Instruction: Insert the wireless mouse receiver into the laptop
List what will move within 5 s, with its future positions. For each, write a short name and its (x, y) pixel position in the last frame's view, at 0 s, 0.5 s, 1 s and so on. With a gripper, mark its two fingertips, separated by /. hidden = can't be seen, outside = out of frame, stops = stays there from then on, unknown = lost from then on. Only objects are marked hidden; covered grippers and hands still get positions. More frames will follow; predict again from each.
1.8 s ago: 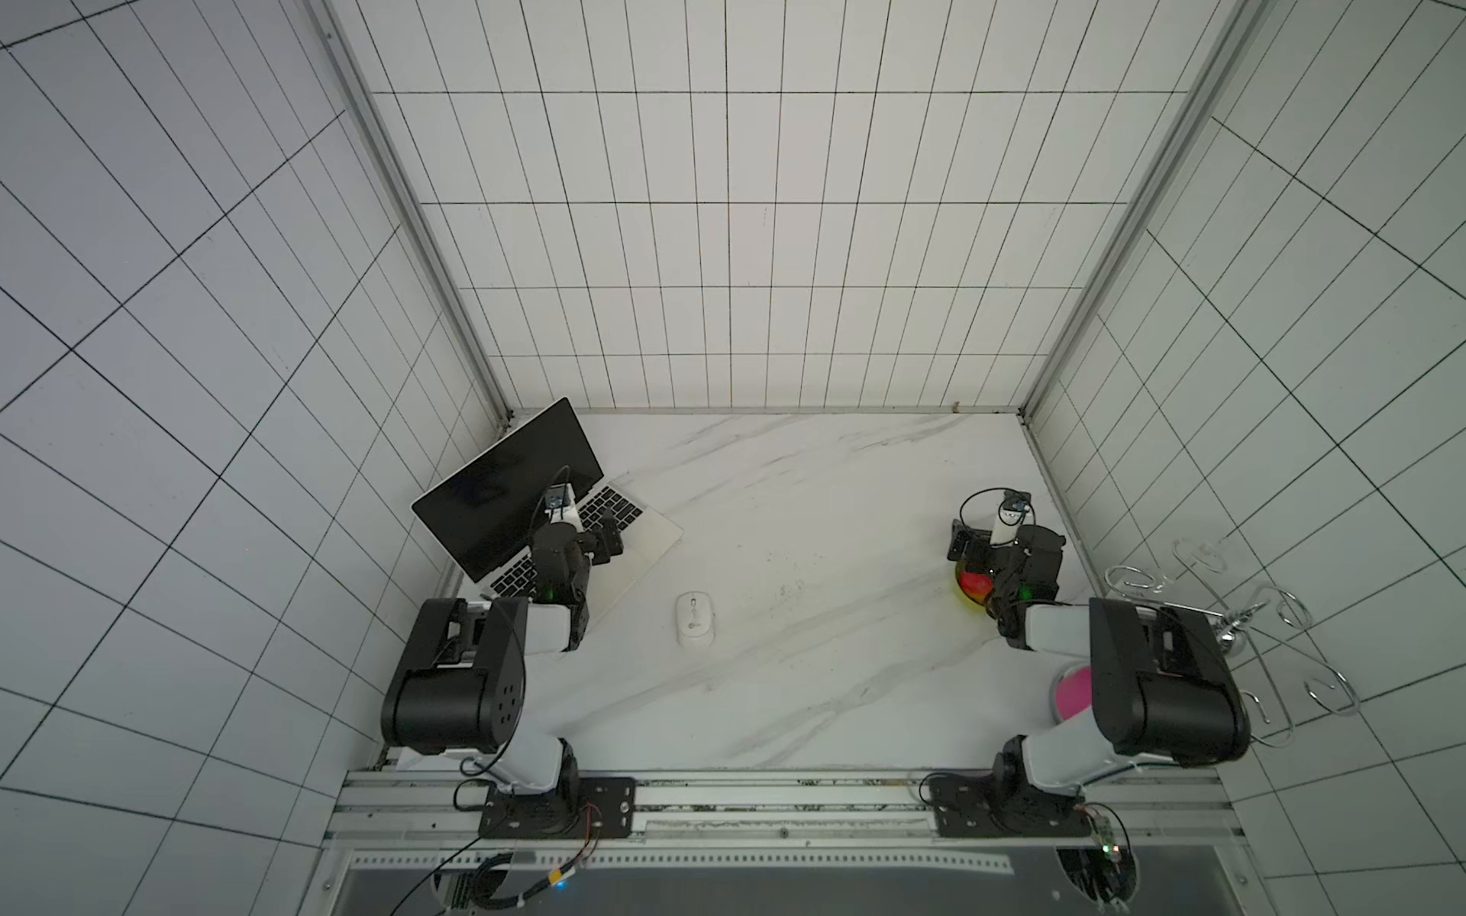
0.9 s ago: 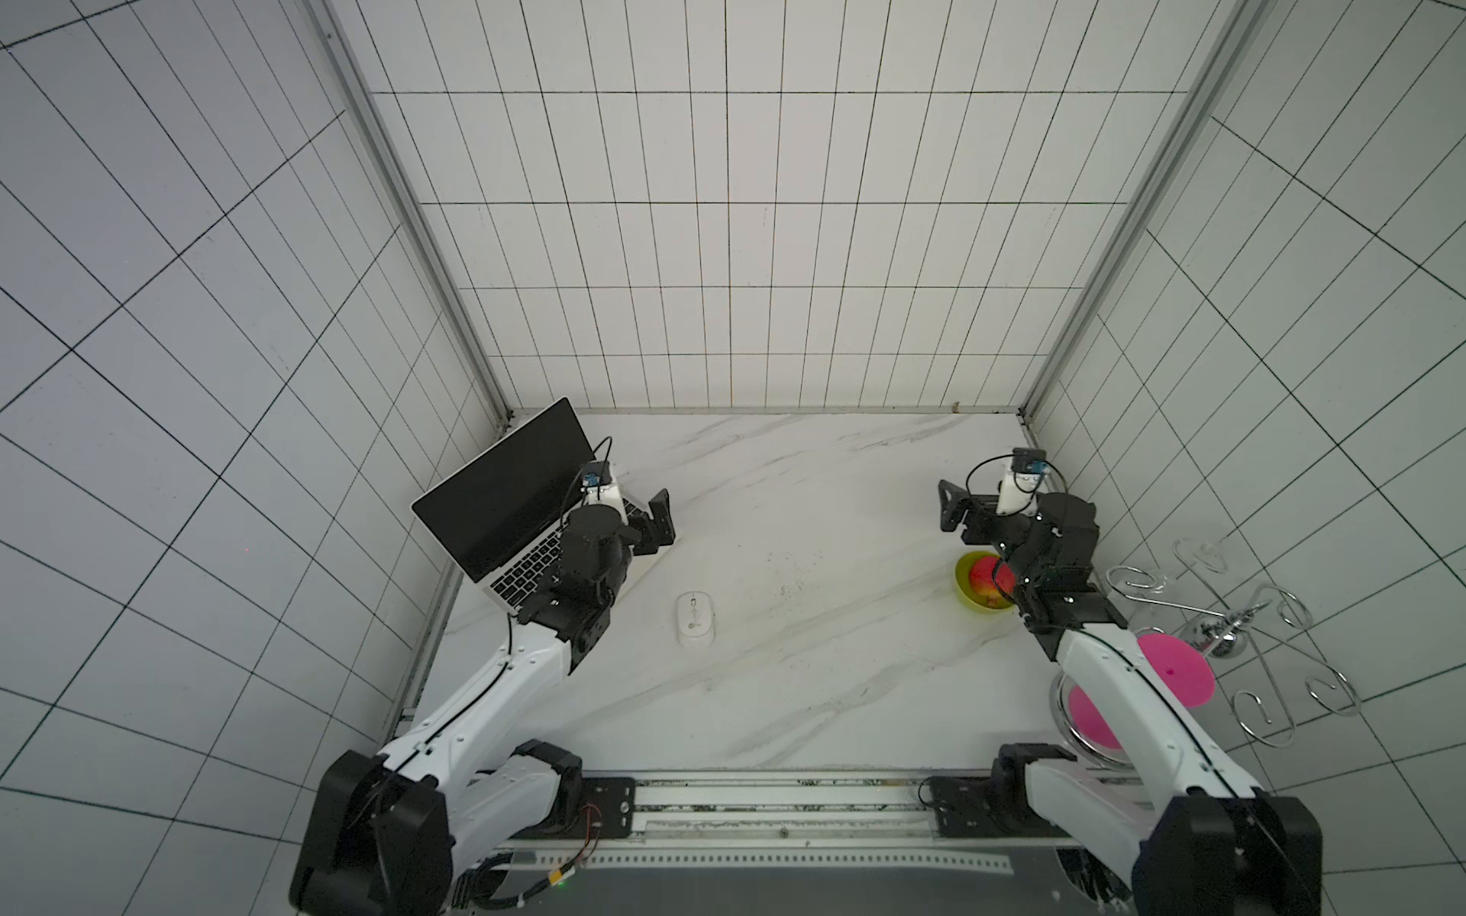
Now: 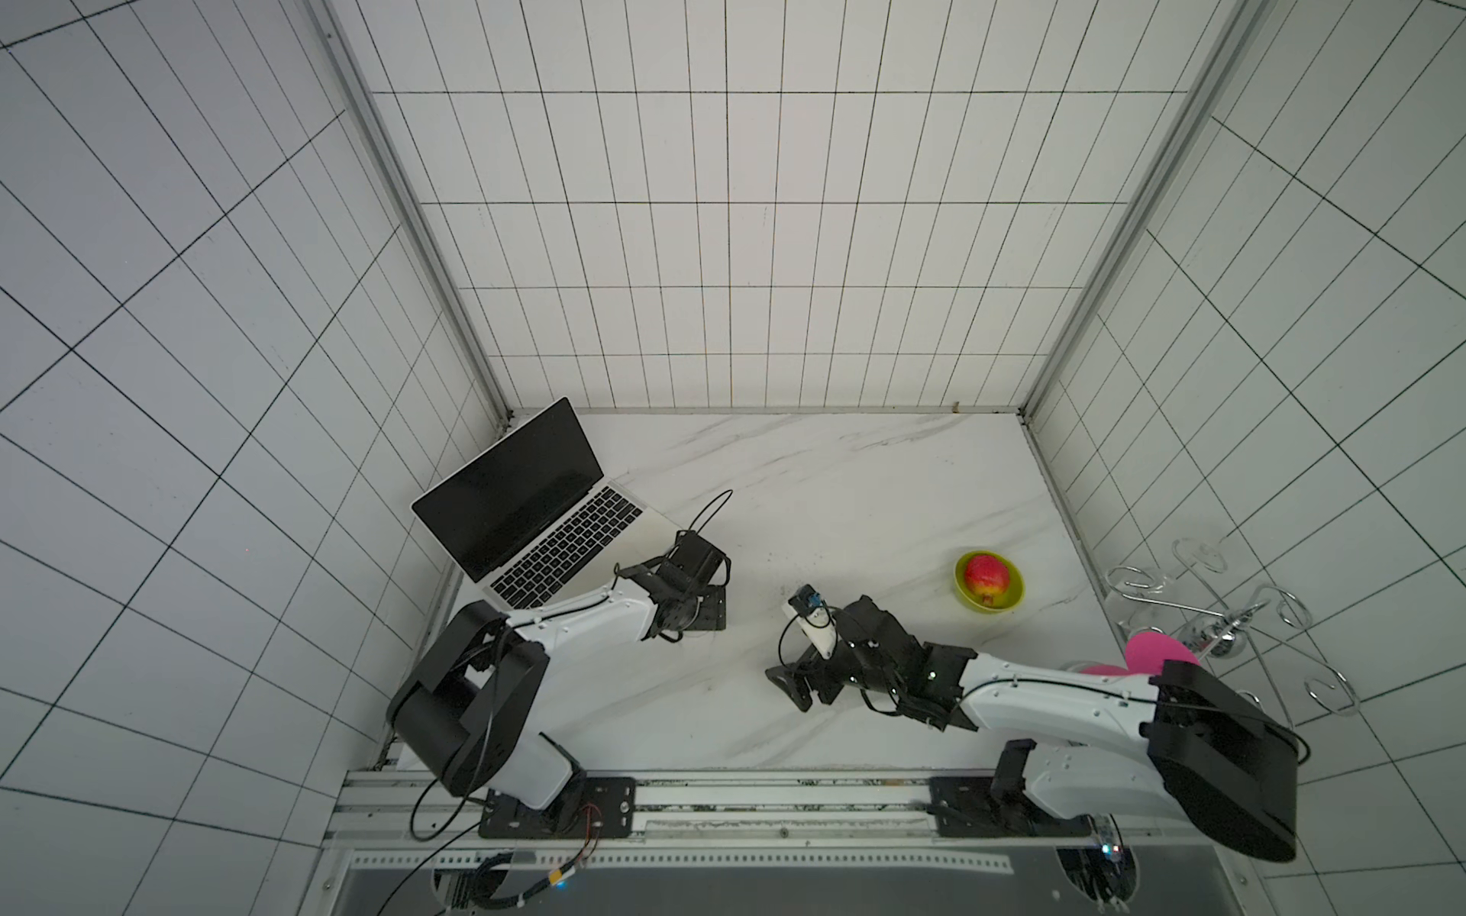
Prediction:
white wireless mouse: hidden hidden hidden (786, 575) (788, 579) (787, 603) (788, 630) (789, 645) (786, 644) (776, 626) (772, 611)
robot's left gripper: (674, 610)/(717, 610) (682, 612)/(714, 615) (753, 566)/(777, 563) (783, 562)/(796, 559) (785, 567)/(797, 564) (750, 584)/(777, 573) (758, 623)/(782, 615) (776, 641)/(792, 635) (781, 644)/(790, 641) (759, 618)/(765, 616) (759, 604)/(766, 602)
robot's right gripper: (767, 673)/(803, 632) (772, 668)/(811, 631) (782, 635)/(806, 618) (774, 612)/(774, 601) (771, 603)/(769, 595) (771, 635)/(788, 615) (788, 668)/(808, 634) (787, 680)/(803, 641) (793, 680)/(811, 642) (812, 639)/(851, 613) (780, 626)/(799, 615)

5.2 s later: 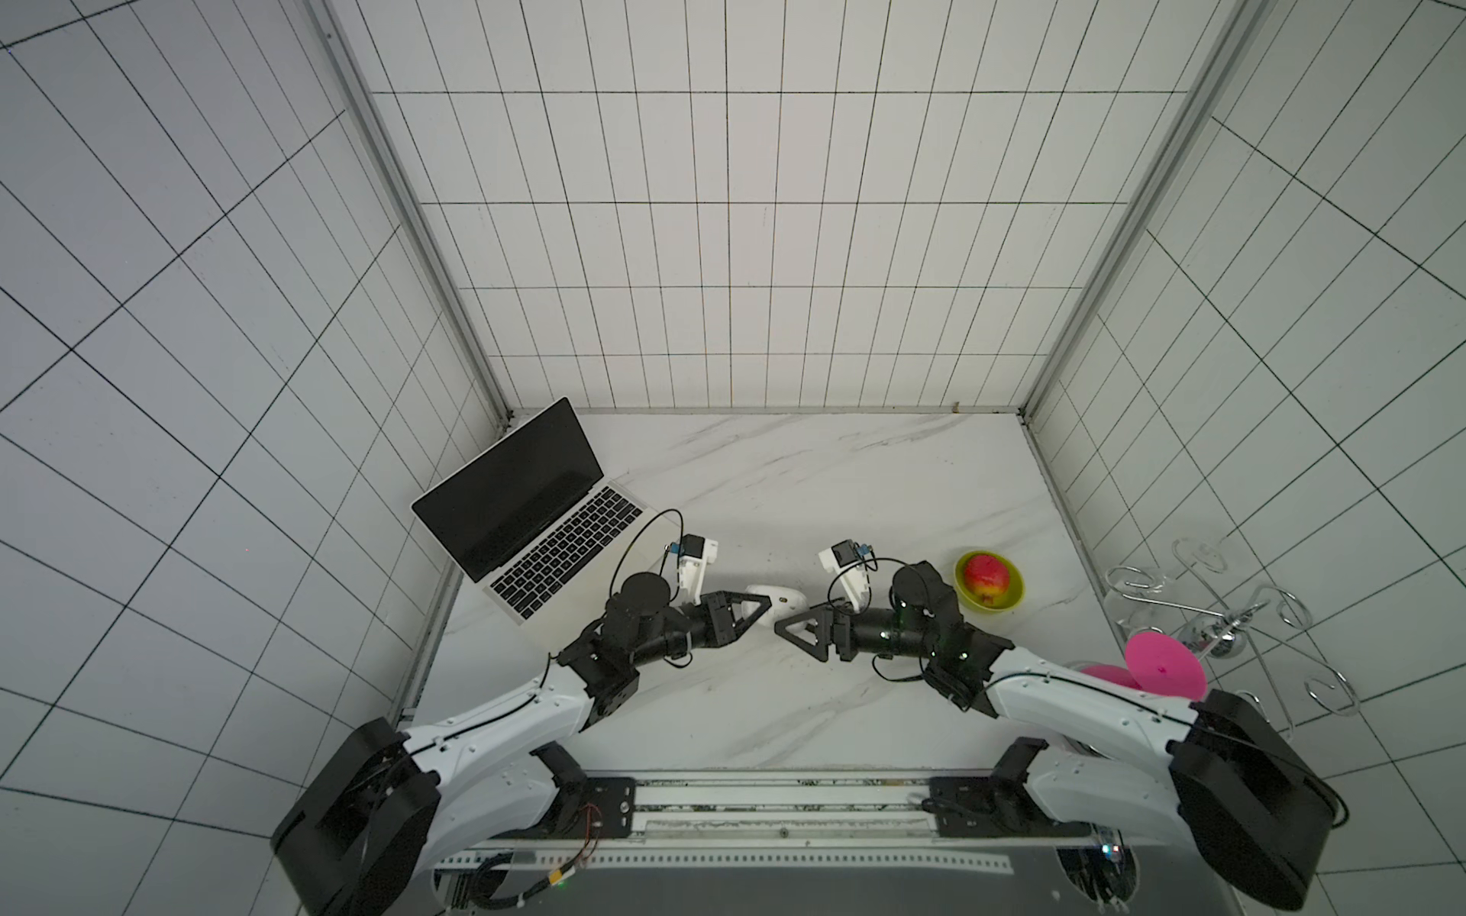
white wireless mouse: (774, 609) (771, 609) (772, 611) (767, 607) (765, 607) (760, 605) (755, 613) (738, 621) (724, 630) stops
white battery cover: (790, 609) (787, 611) (809, 621) (836, 708) (843, 721) stops
robot's left gripper: (762, 603)/(767, 602) (761, 604)/(767, 603) (759, 607)/(766, 604) (755, 603)/(762, 602) (757, 604)/(764, 603) (753, 605)/(761, 603) (746, 613)/(754, 610) (723, 623)/(734, 616) (590, 612)/(623, 573) (508, 653)/(523, 595) (505, 599)/(519, 549)
robot's right gripper: (776, 625)/(792, 617) (779, 613)/(788, 611) (801, 616)/(811, 618) (822, 591)/(837, 597) (788, 603)/(799, 608) (778, 598)/(788, 604) (764, 587)/(768, 595) (774, 587)/(792, 594) (735, 556)/(767, 556) (676, 533)/(708, 532) (640, 514)/(669, 514)

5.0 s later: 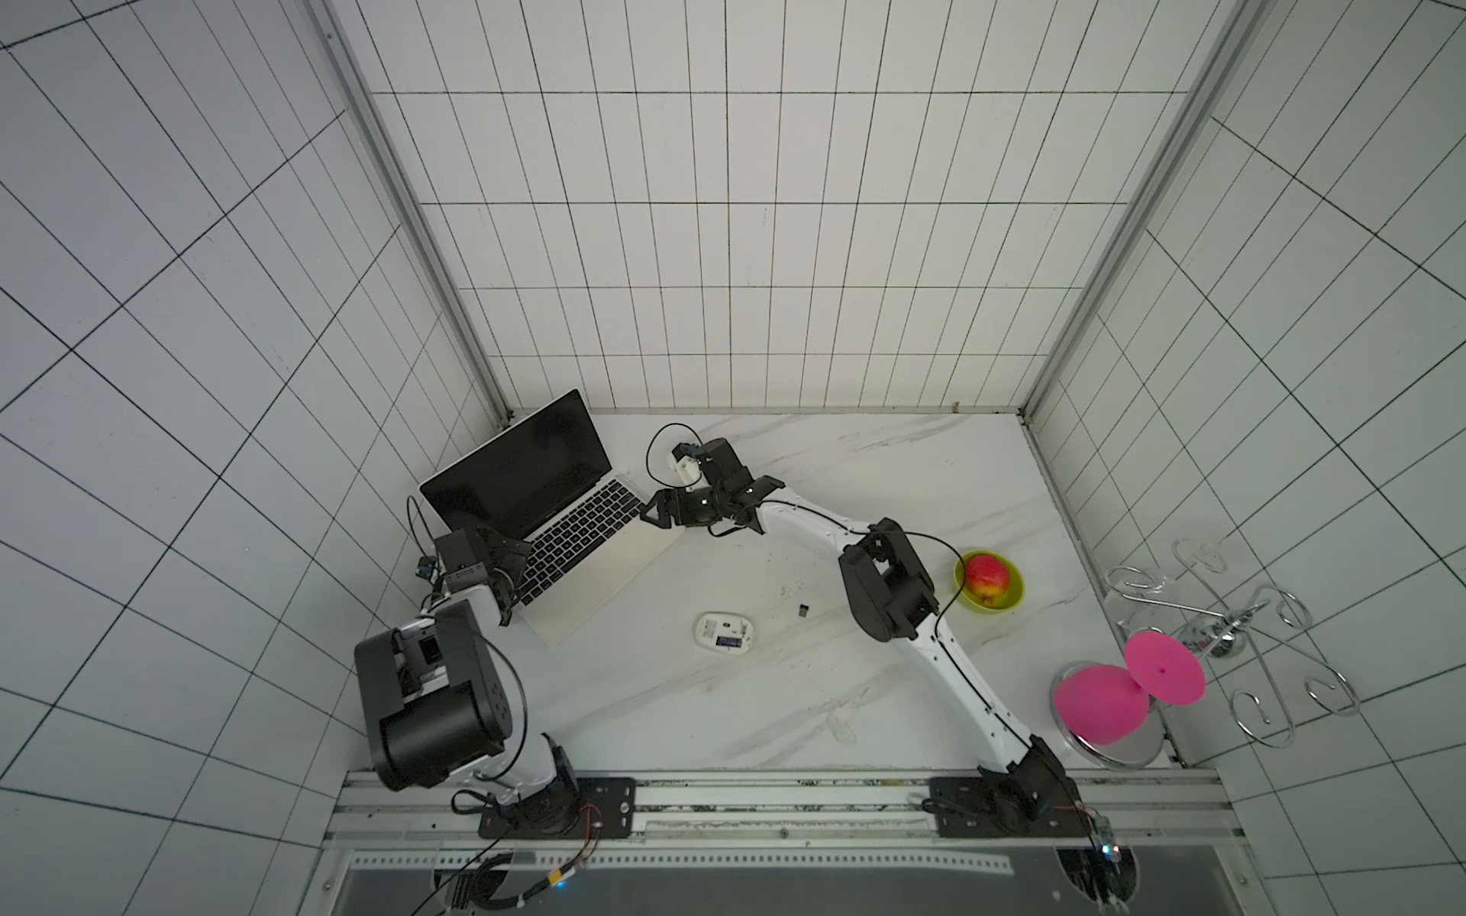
silver laptop: (552, 513) (623, 506) (668, 505) stops
robot's left gripper: (505, 599)/(519, 549) (553, 559)/(580, 518) (594, 510)/(624, 478) (591, 536)/(631, 505) (611, 556)/(653, 528) (633, 570)/(672, 544) (639, 565)/(676, 540) (639, 571)/(676, 546) (638, 572)/(675, 547) (638, 573)/(675, 548) (649, 562)/(681, 543)
robot's right gripper: (640, 514)/(669, 514) (700, 561)/(726, 557) (710, 600)/(739, 594) (738, 606)/(770, 592) (759, 611)/(793, 597) (782, 629)/(814, 616) (803, 625)/(830, 611) (804, 625)/(821, 616) (808, 626)/(818, 620) (808, 623)/(815, 619) (806, 597)/(811, 592)

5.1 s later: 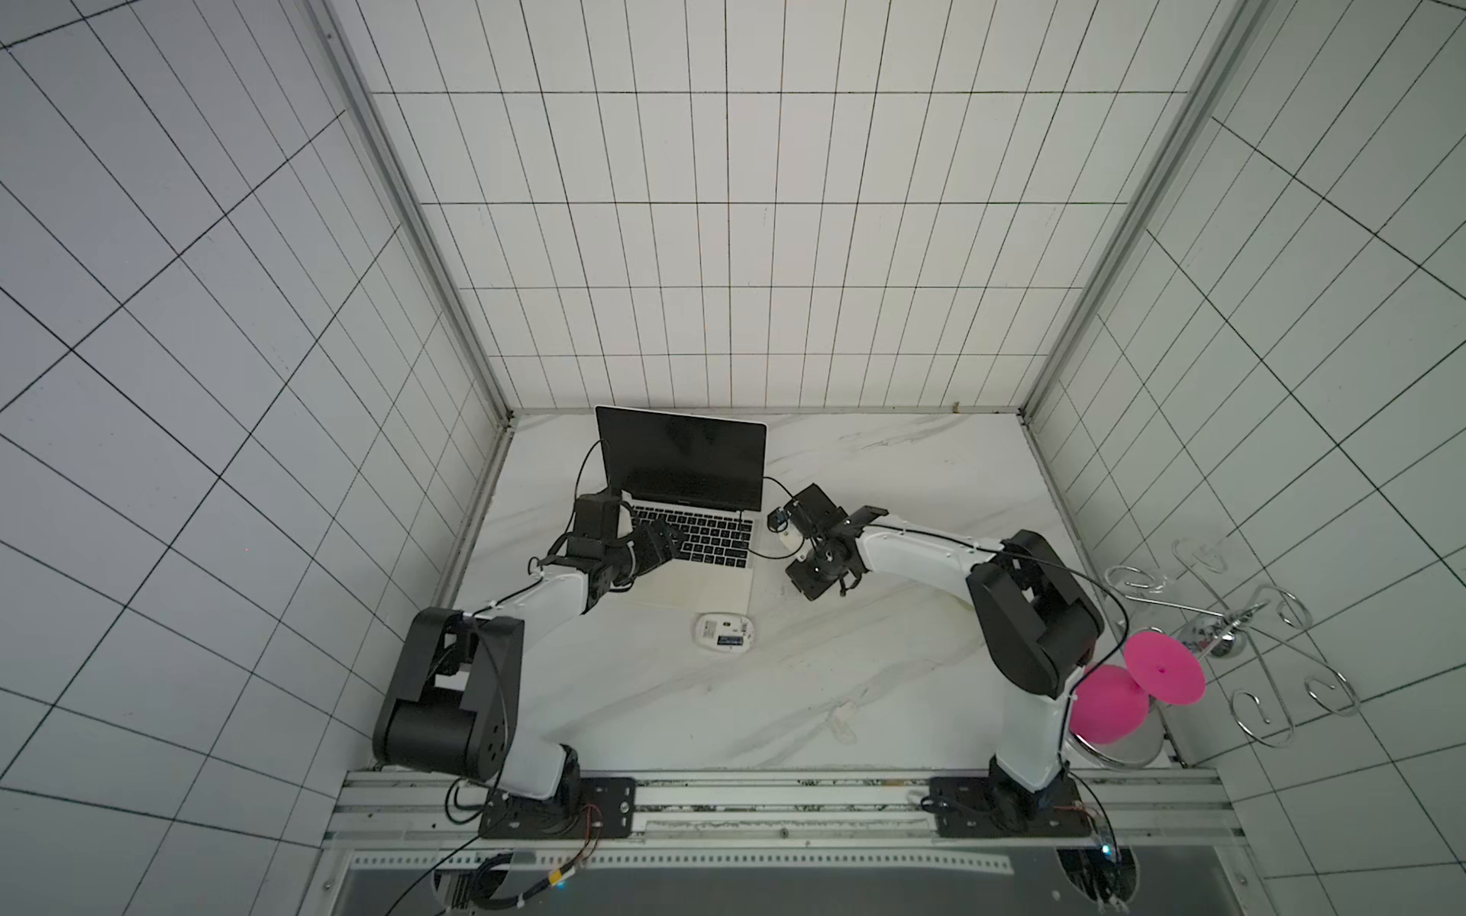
robot's left gripper: (650, 556)/(681, 537) (589, 534)/(625, 506) (581, 529)/(615, 499) (596, 507)/(624, 480) (607, 486)/(632, 462) (598, 492)/(624, 464) (597, 500)/(625, 471) (614, 519)/(643, 492) (617, 523)/(646, 496) stops
robot's right gripper: (802, 580)/(807, 576) (775, 540)/(778, 536) (778, 543)/(783, 537) (804, 491)/(821, 485) (778, 469)/(795, 466) (761, 488)/(774, 483) (775, 510)/(782, 507) (777, 526)/(788, 523) (767, 515)/(781, 509) stops

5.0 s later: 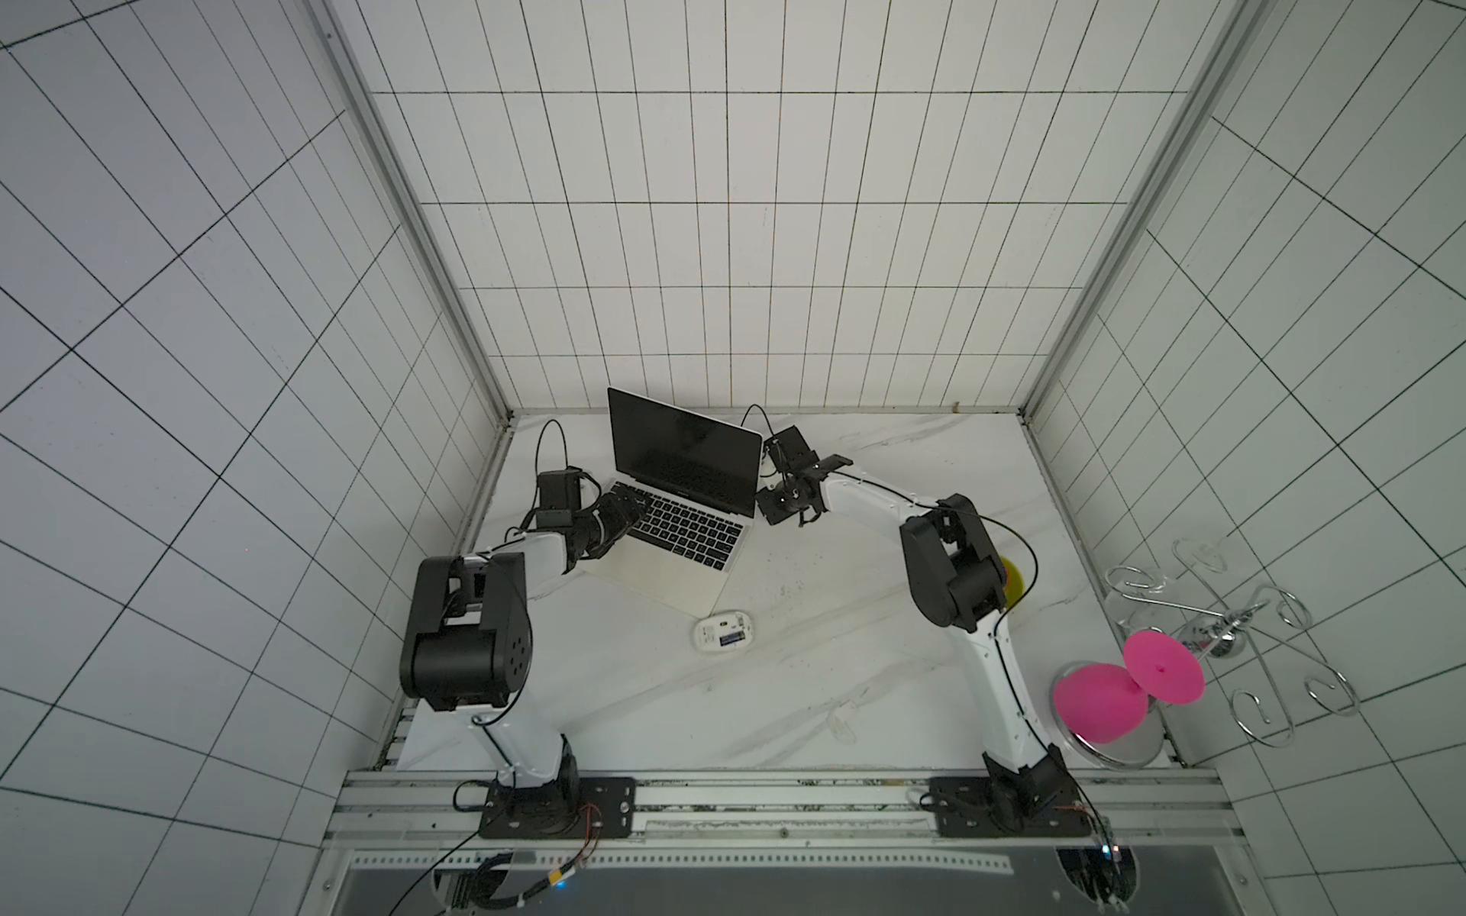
robot's left gripper: (622, 529)/(649, 502) (631, 537)/(659, 512) (681, 547)/(712, 531) (683, 544)/(714, 529) (684, 543)/(714, 529) (697, 537)/(716, 529) stops
robot's right gripper: (765, 508)/(772, 504) (778, 531)/(784, 528) (805, 588)/(811, 584) (811, 598)/(820, 592) (813, 599)/(818, 594) (790, 584)/(794, 579) (766, 561)/(769, 556) (754, 552)/(756, 547) stops

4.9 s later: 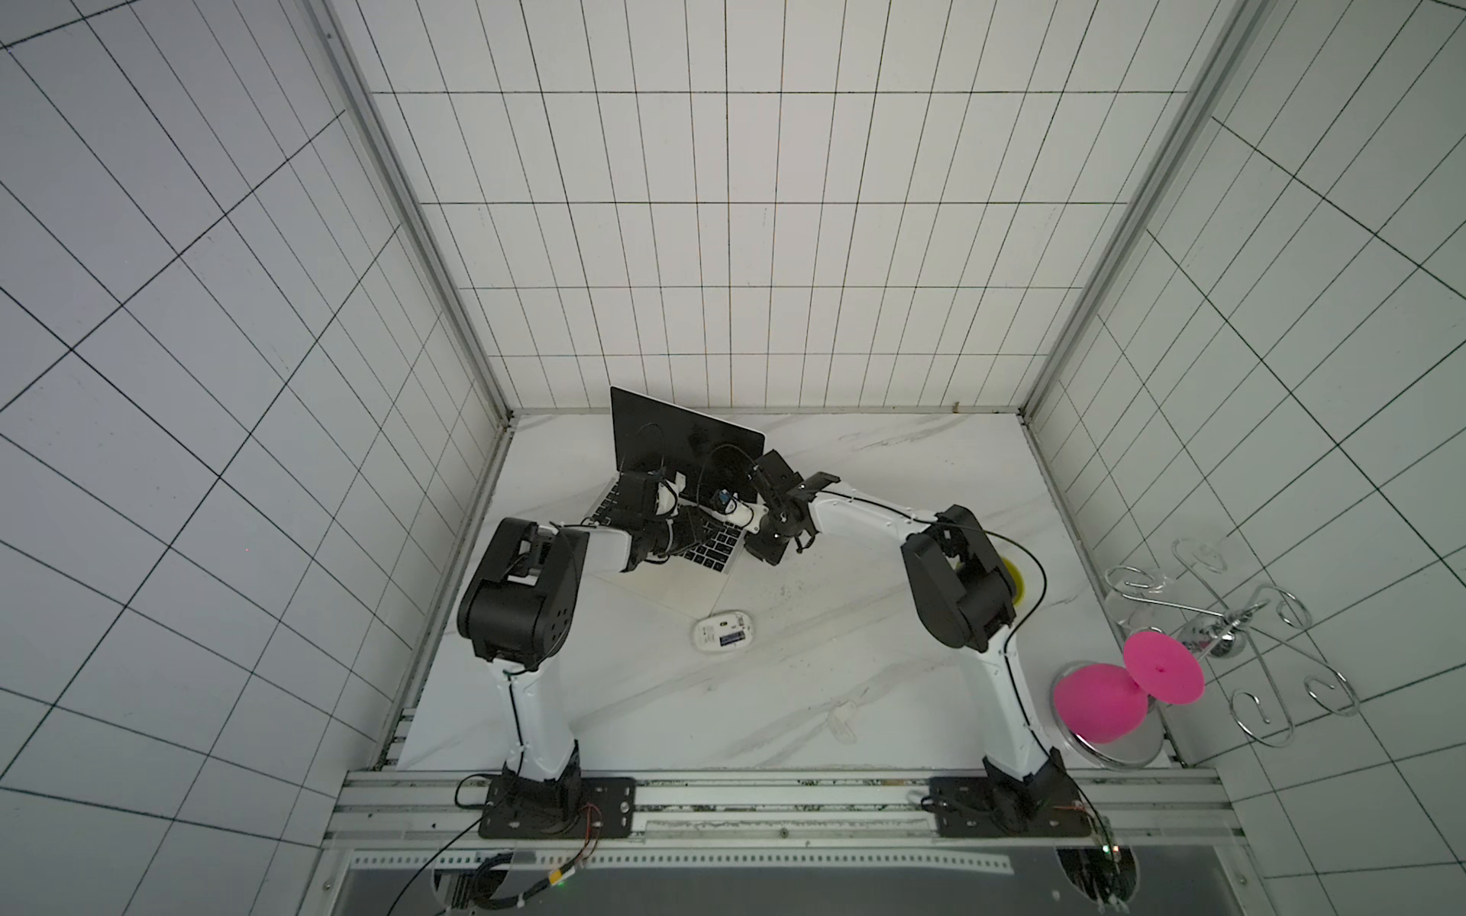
robot's left gripper: (708, 534)/(722, 528) (708, 532)/(722, 526) (710, 529)/(724, 523) (711, 529)/(724, 523) (711, 529)/(724, 523) (711, 529)/(724, 523) (700, 548)/(723, 540) (723, 588)/(754, 584) (729, 635)/(763, 631) (722, 653)/(757, 648) (726, 674)/(754, 669)
robot's right gripper: (749, 551)/(751, 545) (747, 550)/(749, 545) (746, 548)/(749, 543) (755, 559)/(764, 544) (758, 551)/(765, 542) (749, 540)/(756, 533) (781, 560)/(809, 547) (837, 698)/(869, 705) (820, 711)/(853, 718) (772, 715)/(799, 712) (791, 702)/(826, 701)

